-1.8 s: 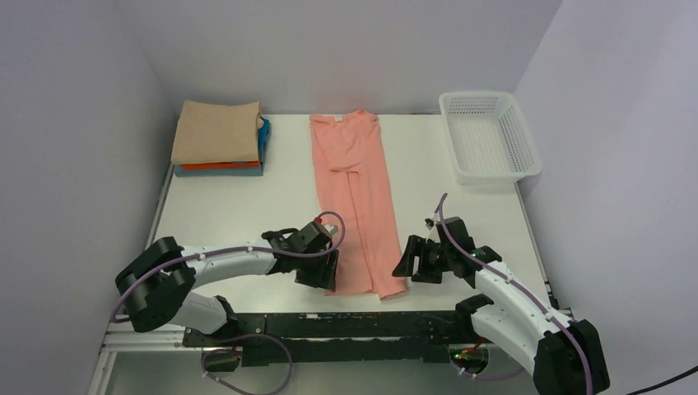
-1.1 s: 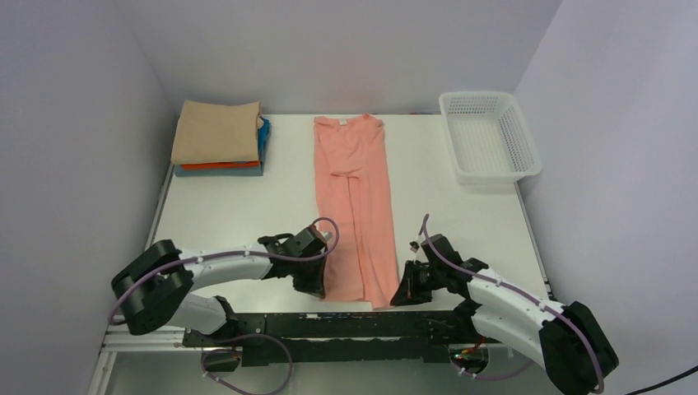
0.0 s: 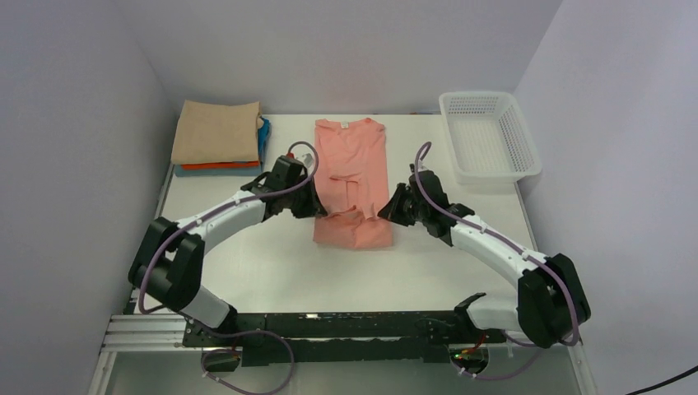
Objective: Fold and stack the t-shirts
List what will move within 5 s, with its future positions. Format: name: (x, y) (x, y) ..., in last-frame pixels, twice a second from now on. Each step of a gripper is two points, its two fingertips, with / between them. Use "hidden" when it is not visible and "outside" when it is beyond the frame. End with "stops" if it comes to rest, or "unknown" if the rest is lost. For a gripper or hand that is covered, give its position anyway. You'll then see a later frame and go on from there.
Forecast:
salmon pink t-shirt: (352, 184) (351, 180) (351, 178) (351, 178) (351, 178) (351, 178) (351, 178) (345, 188) (344, 205) (343, 203) (343, 198)
robot's left gripper: (326, 213)/(326, 213) (323, 194)/(323, 194) (318, 192)/(328, 189) (303, 205)/(326, 198) (306, 232)/(324, 225) (320, 230)/(320, 230) (321, 229)/(321, 229) (316, 242)/(316, 242) (313, 255)/(313, 255) (312, 237)/(312, 237) (312, 184)/(312, 184)
robot's right gripper: (380, 214)/(381, 214) (378, 191)/(378, 192) (374, 185)/(377, 186) (369, 190)/(392, 198) (376, 225)/(399, 234) (377, 225)/(395, 233) (381, 234)/(384, 235) (380, 243)/(381, 243) (376, 252)/(376, 252) (376, 235)/(376, 235) (380, 184)/(381, 184)

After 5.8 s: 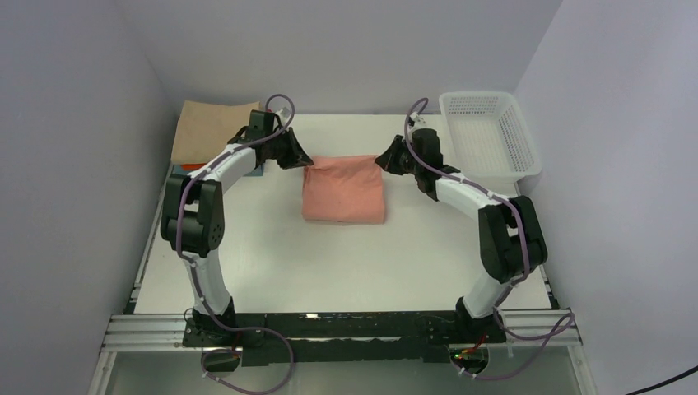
salmon pink t-shirt: (344, 190) (343, 189) (342, 189) (342, 189) (343, 189) (344, 190) (345, 192) (346, 193) (348, 194) (354, 194) (358, 193)
robot's left gripper: (312, 162)/(312, 162) (302, 163)/(321, 152) (319, 146)/(339, 140) (318, 167)/(338, 158) (313, 163)/(334, 156) (327, 176)/(346, 171) (322, 210)/(339, 203) (308, 200)/(329, 195) (297, 193)/(321, 188) (327, 190)/(340, 188) (334, 187)/(334, 187)
robot's right gripper: (376, 160)/(377, 160) (365, 153)/(384, 158) (352, 152)/(372, 157) (348, 157)/(366, 164) (350, 159)/(370, 165) (348, 172)/(361, 179) (357, 196)/(370, 205) (379, 185)/(400, 192) (405, 182)/(432, 190) (412, 184)/(441, 192) (416, 188)/(445, 196)

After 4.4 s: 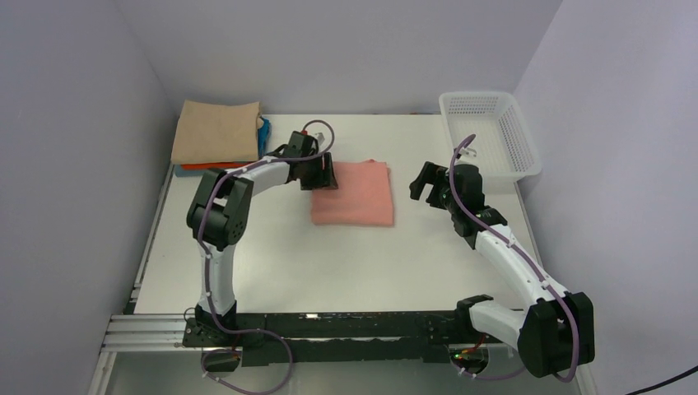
salmon pink t-shirt: (352, 194) (363, 195) (318, 178) (268, 147) (255, 136) (248, 123) (241, 124) (233, 129) (228, 130) stops
robot's left gripper: (322, 190)/(338, 187) (338, 188)/(338, 188) (297, 149)/(297, 149) (255, 122)/(255, 122) (245, 104)/(246, 104) (239, 87)/(240, 87) (224, 89)/(224, 89) (202, 109)/(203, 109) (195, 116)/(195, 116) (172, 113)/(204, 115) (191, 113)/(223, 106)
robot's right gripper: (412, 185)/(440, 192) (415, 188)/(444, 195) (419, 188)/(448, 196) (421, 193)/(451, 200) (421, 194)/(451, 201) (423, 194)/(453, 201) (424, 194)/(454, 202) (424, 196)/(454, 203) (423, 197)/(453, 205) (423, 197)/(453, 204) (426, 189)/(457, 198)

